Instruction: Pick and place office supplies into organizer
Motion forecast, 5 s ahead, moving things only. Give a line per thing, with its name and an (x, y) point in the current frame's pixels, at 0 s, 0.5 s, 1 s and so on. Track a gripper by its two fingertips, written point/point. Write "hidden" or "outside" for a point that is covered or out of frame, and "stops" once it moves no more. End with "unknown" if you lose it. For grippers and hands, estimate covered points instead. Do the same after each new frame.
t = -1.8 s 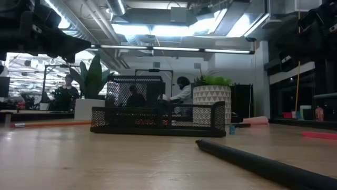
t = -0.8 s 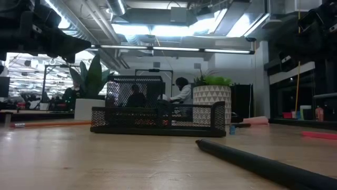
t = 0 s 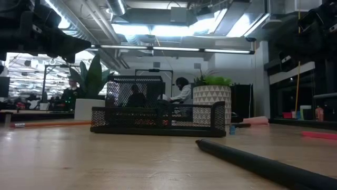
robot's left gripper: (90, 45)/(90, 45) (90, 45)/(90, 45) (90, 45)/(90, 45) (90, 45)/(90, 45) (90, 45)/(90, 45) (90, 45)/(90, 45) (90, 46)/(90, 45) (91, 49)/(91, 49) (101, 58)/(101, 58) (114, 57)/(114, 57) (116, 51)/(116, 51)
robot's right gripper: (275, 41)/(274, 41) (275, 41)/(274, 41) (275, 41)/(274, 41) (275, 40)/(274, 41) (275, 41)/(274, 41) (275, 41)/(274, 41) (275, 37)/(274, 38) (273, 37)/(273, 38) (263, 33)/(263, 33) (251, 46)/(251, 46) (245, 59)/(245, 59)

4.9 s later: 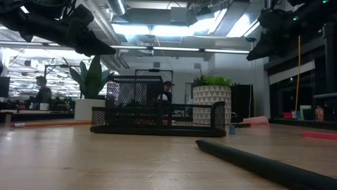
robot's left gripper: (116, 52)/(116, 52) (118, 44)/(118, 44) (117, 39)/(117, 39) (117, 38)/(117, 38) (118, 34)/(118, 34) stops
robot's right gripper: (246, 59)/(246, 59) (242, 60)/(242, 61) (258, 89)/(258, 89) (260, 92)/(261, 92) (262, 96)/(262, 94) (262, 112)/(260, 110) (258, 114)/(256, 111) (260, 118)/(258, 116) (262, 121)/(260, 119) (257, 120)/(256, 118) (261, 128)/(260, 125)

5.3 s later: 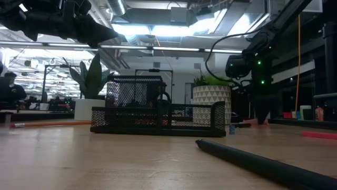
pink sticky note pad: (255, 121) (256, 121) (254, 121) (247, 109) (238, 94) (227, 86) (213, 86) (199, 87) (190, 92) (188, 101) (189, 108)
robot's right gripper: (259, 124)/(258, 123) (260, 124)/(260, 124) (262, 120)/(262, 119) (260, 98)/(260, 98) (252, 85)/(252, 85) (230, 65)/(230, 65) (211, 59)/(211, 59) (196, 61)/(196, 61) (201, 83)/(201, 83) (195, 90)/(195, 90) (195, 93)/(195, 93)

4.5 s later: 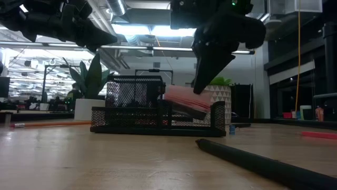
pink sticky note pad: (188, 101) (189, 108) (190, 115) (191, 122) stops
robot's left gripper: (117, 40)/(117, 40) (117, 40)/(117, 40) (117, 40)/(117, 40) (117, 40)/(117, 40) (117, 40)/(117, 40) (117, 39)/(117, 39) (116, 43)/(116, 43) (119, 52)/(119, 52) (134, 61)/(134, 61) (135, 77)/(135, 77) (126, 87)/(126, 87)
robot's right gripper: (195, 90)/(195, 90) (195, 93)/(195, 93) (193, 101)/(193, 101) (193, 101)/(192, 100) (192, 83)/(191, 83) (192, 48)/(192, 48) (192, 66)/(192, 66) (192, 59)/(192, 59) (189, 55)/(189, 55) stops

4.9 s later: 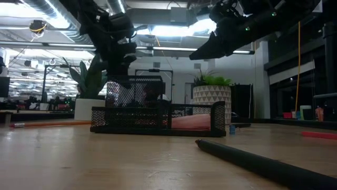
red and black scissors: (139, 122) (139, 122) (139, 122) (139, 122) (139, 122) (139, 122) (139, 122) (135, 122) (129, 121) (131, 101) (139, 67)
robot's left gripper: (128, 88)/(128, 88) (127, 85)/(127, 85) (131, 83)/(129, 84) (127, 90)/(123, 92) (123, 101)/(118, 103) (116, 113)/(109, 114) (112, 123)/(105, 125) (110, 124)/(105, 124) (108, 124)/(107, 124) (120, 112)/(119, 112) (136, 53)/(135, 53)
robot's right gripper: (189, 55)/(189, 56) (189, 55)/(189, 56) (189, 57)/(189, 57) (189, 59)/(189, 59) (189, 62)/(189, 62) (189, 62)/(189, 62) (189, 62)/(189, 62) (189, 62)/(189, 62) (189, 60)/(189, 60) stops

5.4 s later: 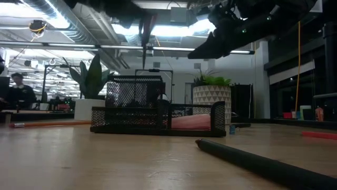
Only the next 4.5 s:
red and black scissors: (146, 35) (143, 27) (138, 22) (131, 25) (134, 40) (138, 56) (145, 70) (154, 80) stops
robot's left gripper: (146, 12)/(145, 11) outside outside outside outside (149, 23)/(149, 22) (150, 36)/(152, 32) (151, 41)/(155, 31) (147, 15)/(150, 7) (121, 20)/(121, 19)
robot's right gripper: (187, 54)/(187, 54) (185, 37)/(185, 37) (186, 35)/(186, 35) (186, 35)/(186, 35) (186, 35)/(186, 35) (186, 35)/(186, 35) (186, 36)/(186, 36) (186, 36)/(186, 36) (186, 36)/(186, 36) (185, 38)/(185, 39)

